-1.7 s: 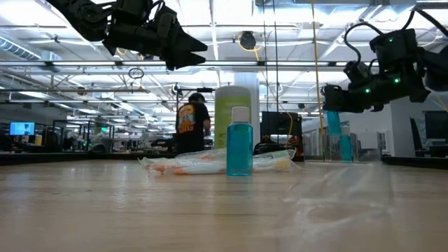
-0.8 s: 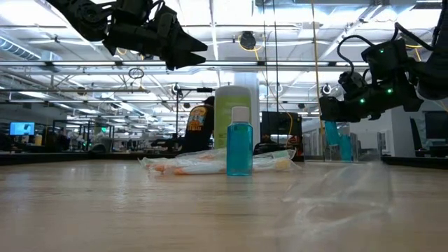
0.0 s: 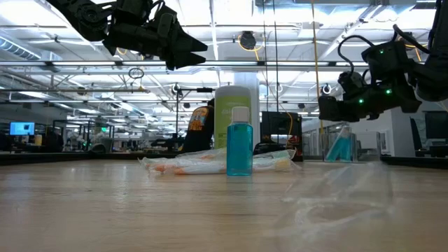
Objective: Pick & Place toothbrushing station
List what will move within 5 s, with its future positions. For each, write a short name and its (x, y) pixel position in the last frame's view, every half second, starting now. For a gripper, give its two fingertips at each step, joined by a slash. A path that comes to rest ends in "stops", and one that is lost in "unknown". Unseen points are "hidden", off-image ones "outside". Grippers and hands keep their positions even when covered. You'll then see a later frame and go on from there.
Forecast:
robot's left gripper: (206, 60)/(207, 49) (206, 60)/(208, 47) (209, 58)/(210, 49) (192, 86)/(179, 73) (197, 121)/(186, 115) (231, 139)/(232, 141) (234, 161)/(241, 168) (237, 158)/(244, 163) (238, 159)/(245, 165) (242, 170)/(250, 176) (243, 172)/(249, 176)
robot's right gripper: (320, 119)/(327, 119) (306, 103)/(311, 105) (289, 76)/(290, 81) (286, 74)/(287, 80) (284, 57)/(283, 64) (290, 44)/(291, 51) (291, 38)/(291, 46) stops

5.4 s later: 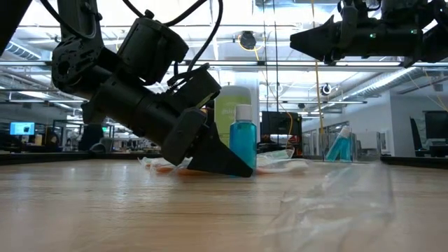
small blue mouthwash bottle: (243, 141) (245, 137) (246, 137) (244, 141) (244, 141) (244, 141) (244, 141) (243, 112) (234, 104) (257, 80) (259, 85)
robot's left gripper: (244, 172)/(248, 174) (250, 163)/(253, 164) (248, 167)/(251, 168) (244, 170)/(249, 175) (246, 162)/(251, 169) (251, 156)/(255, 161) (252, 155)/(255, 158) (254, 128)/(256, 128) (240, 115)/(242, 116) (261, 92)/(263, 91) (264, 99)/(266, 98)
robot's right gripper: (291, 38)/(291, 45) (291, 38)/(291, 45) (291, 38)/(291, 46) (291, 39)/(291, 46) (291, 39)/(291, 46) (291, 39)/(291, 46) (291, 39)/(291, 46) (291, 39)/(291, 46) (291, 38)/(291, 45) (285, 56)/(286, 62) (266, 63)/(268, 69)

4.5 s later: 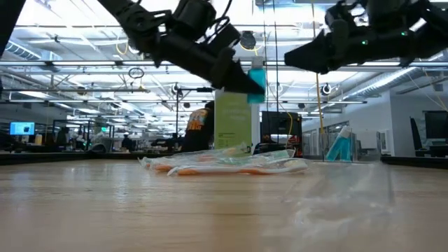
small blue mouthwash bottle: (257, 80) (259, 85) (261, 89) (262, 88) (264, 86) (264, 86) (277, 84) (326, 94) (333, 122) (330, 137) (333, 142)
robot's left gripper: (261, 92)/(263, 91) (264, 99)/(266, 98) (265, 99)/(267, 98) (267, 98)/(269, 97) (269, 96)/(271, 95) (270, 95)/(272, 93) (264, 83)/(270, 79) (254, 64)/(255, 50) (252, 69)/(254, 57) stops
robot's right gripper: (285, 56)/(286, 62) (266, 63)/(268, 69) (260, 70)/(263, 75) (261, 70)/(262, 74) (260, 69)/(261, 72) (260, 68)/(261, 70) (267, 67)/(269, 69) (320, 87)/(324, 87) (328, 113)/(332, 113) (324, 126)/(329, 125) (316, 115)/(328, 115)

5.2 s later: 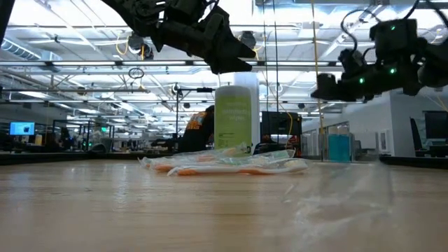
wrapped orange toothbrush: (204, 157) (204, 157) (204, 157) (203, 157) (203, 157) (212, 132) (229, 90) (246, 48) (258, 55) (273, 64) (296, 74)
robot's left gripper: (251, 68)/(254, 55) (219, 103)/(227, 92) (167, 150)/(176, 149) (163, 169)/(173, 173) (164, 173)/(168, 174) (177, 135)/(178, 135) (220, 49)/(221, 49) (241, 67)/(242, 66) (254, 76)/(255, 75) (253, 76)/(254, 75) (251, 79)/(257, 76)
robot's right gripper: (312, 97)/(323, 98) (290, 54)/(295, 62) (291, 59)/(294, 66) (290, 58)/(293, 65) (290, 58)/(294, 65) (290, 59)/(294, 65) (282, 62)/(286, 70) (266, 29)/(265, 41) (265, 24)/(264, 35) (264, 33)/(264, 34) (294, 55)/(294, 56)

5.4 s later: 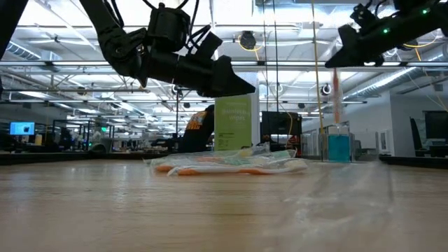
wrapped orange toothbrush: (337, 85) (362, 90) (361, 99) (363, 114) (365, 125) (366, 127) (374, 126) (378, 125) stops
robot's left gripper: (248, 91)/(255, 89) (247, 92)/(254, 91) (247, 93)/(254, 90) (247, 96)/(253, 94) (247, 96)/(253, 94) (247, 97)/(253, 95) (247, 97)/(253, 95) (247, 97)/(253, 95) (246, 99)/(252, 98) (219, 113)/(221, 111) (187, 156)/(190, 158)
robot's right gripper: (328, 66)/(328, 67) (352, 74)/(353, 74) (352, 84)/(352, 84) (355, 95)/(356, 95) (358, 108)/(358, 108) (353, 96)/(363, 97) (368, 84)/(382, 80) (379, 81)/(392, 75) (367, 55)/(380, 54) (328, 40)/(335, 43) (324, 40)/(331, 43)

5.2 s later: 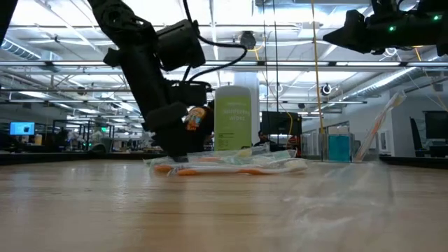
wrapped orange toothbrush: (216, 157) (215, 159) (220, 119) (246, 50) (265, 44) (268, 48) (268, 49) (282, 55) (317, 67) (342, 84) (361, 103)
robot's left gripper: (183, 164)/(185, 167) (186, 162)/(186, 162) (195, 121)/(195, 121) (234, 52)/(234, 52) (254, 60)/(254, 60) (255, 59)/(255, 59) (255, 64)/(255, 64) (255, 65)/(255, 64) (253, 69)/(257, 66) (251, 76)/(255, 74) (251, 76)/(255, 74)
robot's right gripper: (324, 40)/(331, 43) (324, 40)/(330, 43) (324, 41)/(330, 44) (308, 51)/(314, 53) (286, 33)/(289, 42) (275, 24)/(275, 36) (272, 29)/(272, 33) (273, 38)/(274, 39) (314, 60)/(315, 60) (348, 66)/(348, 66) (358, 86)/(359, 86)

